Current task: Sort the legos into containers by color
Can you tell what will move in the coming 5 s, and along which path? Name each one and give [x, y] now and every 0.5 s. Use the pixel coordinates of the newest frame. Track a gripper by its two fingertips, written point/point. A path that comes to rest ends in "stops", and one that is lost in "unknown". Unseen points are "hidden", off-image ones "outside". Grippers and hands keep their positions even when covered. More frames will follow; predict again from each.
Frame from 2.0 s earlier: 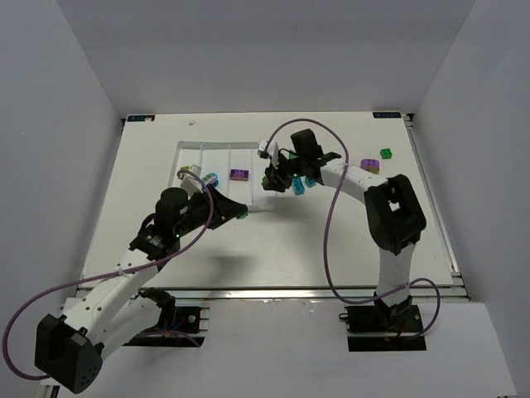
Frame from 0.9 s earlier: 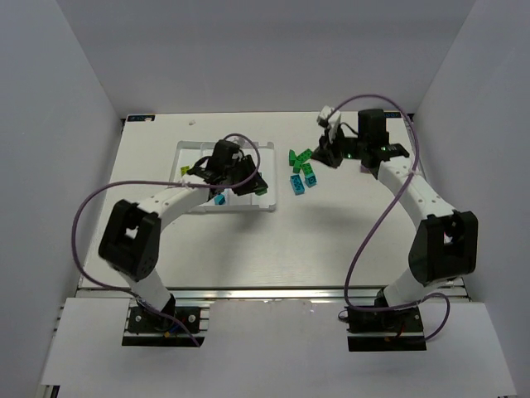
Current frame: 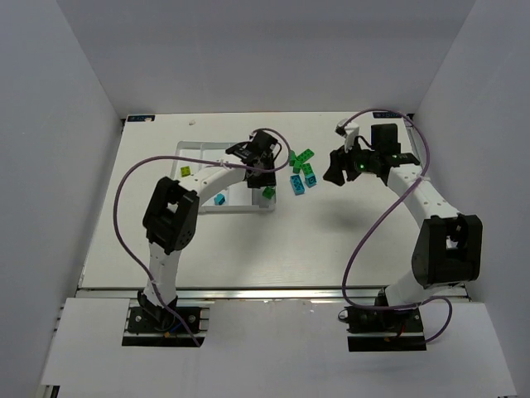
purple curved brick: hidden [369, 165] [369, 165] [369, 165] [366, 163] [335, 156] [291, 168] [278, 161] [276, 162] [275, 165] [272, 161]
lime square brick: hidden [373, 170] [373, 170] [373, 170] [369, 169] [336, 166] [289, 179] [276, 172] [274, 172] [269, 176] [253, 185]
left gripper: [251, 187]/[274, 185] [244, 204]/[254, 196] [239, 212]/[247, 204] [238, 210]/[245, 202] [241, 207]/[249, 199] [261, 195]/[271, 188] [268, 190]/[278, 183] [271, 189]/[279, 182] [272, 185]/[279, 178] [271, 186]/[276, 179] [254, 195]/[260, 188]
right gripper: [324, 177]/[340, 185] [353, 158]/[364, 170] [359, 155]/[376, 170] [359, 158]/[378, 170] [357, 157]/[372, 167] [333, 153]/[338, 162] [287, 164]/[292, 170] [273, 156]/[279, 163] [270, 157]/[277, 164] [269, 159]/[275, 166] [265, 156]/[272, 163]

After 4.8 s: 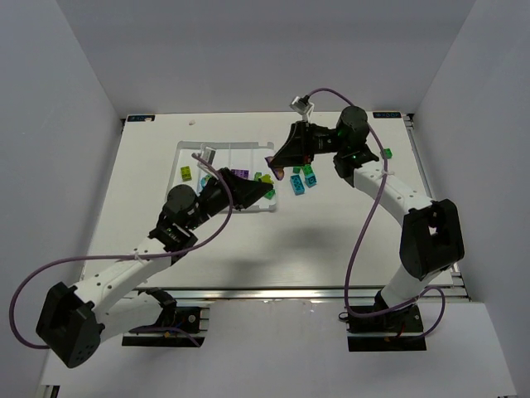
purple curved brick: [275, 167] [268, 153] [242, 180] [239, 183] [239, 188] stops
lime square brick: [266, 180] [236, 191] [217, 199] [211, 202] [217, 201] hidden hidden [189, 182] hidden [189, 182] [189, 182]
left gripper: [267, 190]/[272, 183] [237, 201]/[244, 194] [220, 209]/[226, 201] [214, 211]/[220, 204] [217, 209]/[223, 202] [201, 198]/[208, 192] [189, 191]/[198, 184] [173, 187]/[194, 175] [187, 188]/[200, 179] [197, 198]/[207, 191] [197, 199]/[206, 192]
right gripper: [268, 161]/[275, 167] [262, 150]/[268, 157] [236, 175]/[242, 184] [234, 177]/[242, 187] [253, 170]/[271, 174] [294, 153]/[311, 158] [305, 164]/[322, 169] [316, 172]/[333, 177] [348, 154]/[361, 157] [370, 152]/[389, 151] [376, 152]/[394, 151]

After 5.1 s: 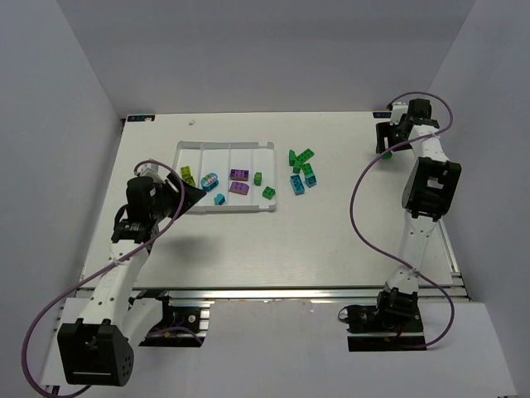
green square brick: [386, 153] [386, 153] [386, 153] [335, 138] [272, 176] [267, 180] stops
right gripper: [377, 153]/[395, 151] [380, 154]/[394, 153] [379, 155]/[391, 155] [333, 138]/[340, 146] [269, 174]/[275, 180] [261, 176]/[274, 181] [271, 169]/[285, 173] [297, 163]/[310, 165] [294, 177]/[308, 174] [291, 183]/[306, 179] [293, 183]/[305, 179]

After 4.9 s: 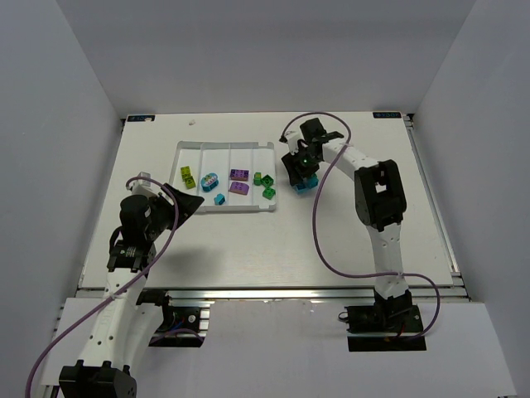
long teal brick: [299, 184] [301, 179] [245, 180] [221, 177] [217, 177] [220, 191] [220, 192] hidden hidden hidden hidden
left gripper: [198, 205]/[205, 198] [198, 205]/[205, 198] [196, 205]/[202, 198] [195, 206]/[201, 199] [195, 206]/[200, 199] [195, 206]/[201, 200] [206, 205]/[214, 199] [255, 198]/[263, 192] [300, 188]/[312, 183] [295, 188]/[325, 182] [296, 188]/[328, 181]
right gripper: [292, 184]/[305, 180] [293, 181]/[306, 177] [235, 182]/[250, 179] [212, 177]/[227, 179] [208, 175]/[223, 179] [206, 177]/[222, 184] [275, 149]/[292, 155] [333, 166]/[351, 171] [352, 171]/[371, 176] [355, 175]/[373, 180] [356, 179]/[375, 184]

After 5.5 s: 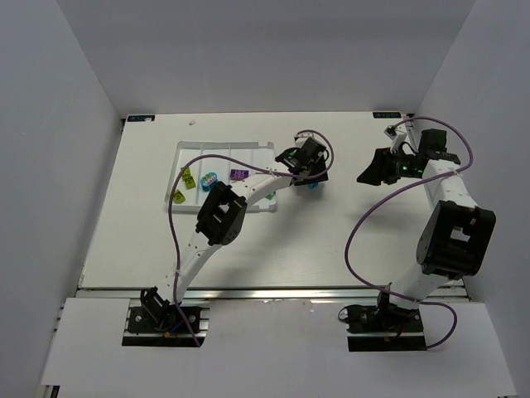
small teal brick: [313, 182] hidden hidden hidden hidden hidden [219, 167] stops
left gripper: [301, 185]/[326, 180] [308, 187]/[326, 187] [309, 187]/[322, 187] [302, 190]/[313, 188] [247, 182]/[259, 177] [217, 171]/[229, 167] [212, 169]/[232, 162] [209, 185]/[223, 174] [205, 204]/[215, 191] [204, 207]/[212, 196] [203, 207]/[211, 197]
right gripper: [357, 180]/[376, 185] [357, 179]/[376, 184] [357, 179]/[376, 184] [359, 180]/[378, 185] [347, 184]/[365, 188] [332, 184]/[350, 187] [320, 183]/[336, 183] [310, 178]/[326, 171] [305, 175]/[320, 169] [306, 173]/[317, 170] [315, 172]/[326, 170]

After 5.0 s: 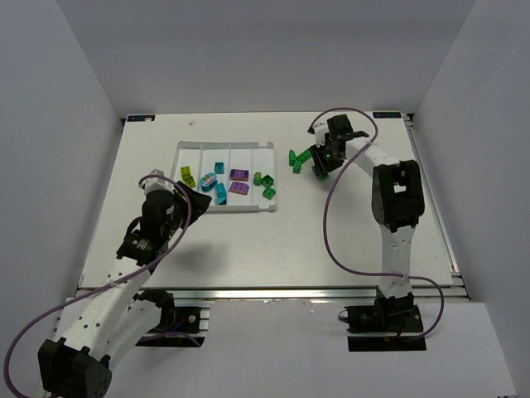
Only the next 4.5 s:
long green brick: [320, 172] [287, 164] [266, 162] [267, 167] stops
right gripper: [316, 172]/[326, 170] [284, 167]/[294, 165] [262, 164]/[274, 163] [267, 163]/[282, 163] [286, 162]/[301, 157] [292, 173]/[304, 169] [292, 174]/[303, 172] [294, 176]/[304, 174] [280, 166]/[291, 166] [263, 163]/[275, 163]

